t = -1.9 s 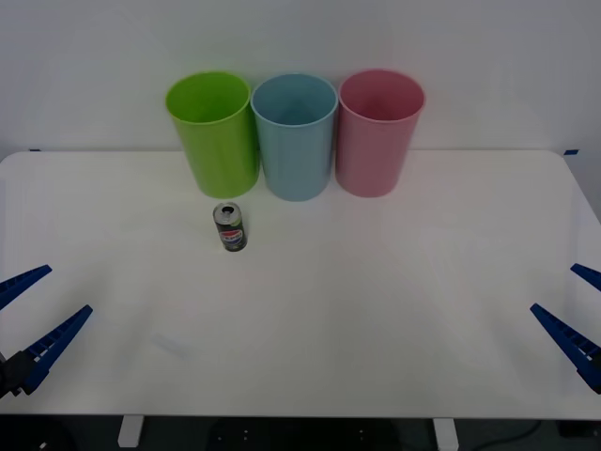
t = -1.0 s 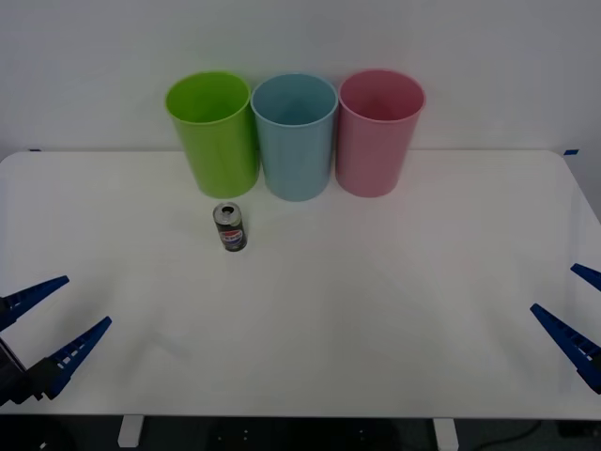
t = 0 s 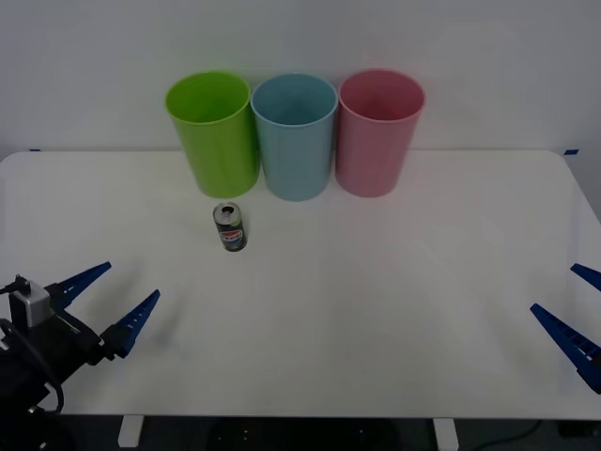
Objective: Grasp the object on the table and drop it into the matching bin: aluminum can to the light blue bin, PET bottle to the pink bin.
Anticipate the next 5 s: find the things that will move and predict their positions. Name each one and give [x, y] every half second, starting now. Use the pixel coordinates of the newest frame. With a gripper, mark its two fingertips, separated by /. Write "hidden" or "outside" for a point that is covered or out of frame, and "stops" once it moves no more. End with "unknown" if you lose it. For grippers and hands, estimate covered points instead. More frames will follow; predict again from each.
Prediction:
robot's left gripper: [154, 289]/[108, 264] [174, 269]/[130, 249] [196, 254]/[155, 236] [214, 247]/[174, 230] [235, 238]/[193, 223] [247, 230]/[205, 217] [251, 224]/[209, 211] [249, 224]/[207, 211] [237, 220]/[223, 215] [240, 218]/[237, 217] [235, 209]/[232, 208]

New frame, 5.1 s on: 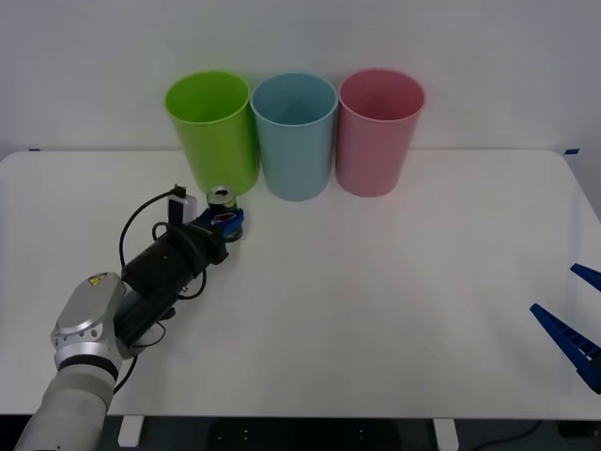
black Pepsi can: [224, 213] [223, 193] [222, 172] [220, 140] [218, 87] [234, 52] [256, 43] [279, 41] hidden hidden hidden
robot's left gripper: [233, 204]/[230, 203] [231, 194]/[228, 192] [230, 174]/[227, 173] [233, 127]/[231, 126] [234, 69]/[231, 68] [250, 37]/[246, 36] [273, 26]/[270, 25] [291, 29]/[288, 29] [301, 32]/[298, 31] [323, 36]/[281, 26] [323, 37]/[273, 28]

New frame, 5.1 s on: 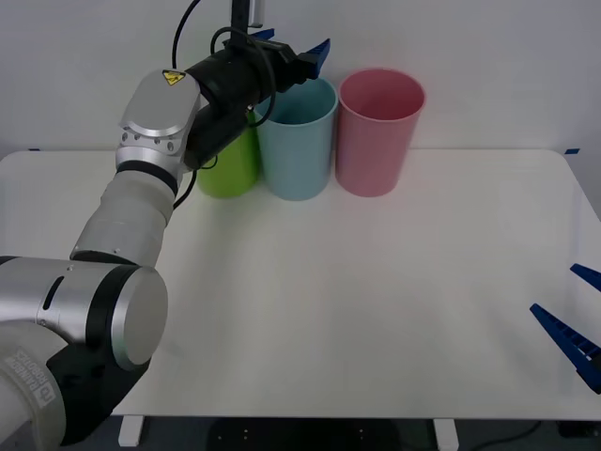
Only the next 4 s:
robot's left gripper: [322, 36]/[271, 27] [308, 36]/[259, 30] [278, 46]/[232, 41] [220, 79]/[177, 68] [167, 137]/[124, 116] [137, 194]/[95, 162] [106, 241]/[64, 205] [78, 265]/[37, 234] [61, 279]/[21, 249]

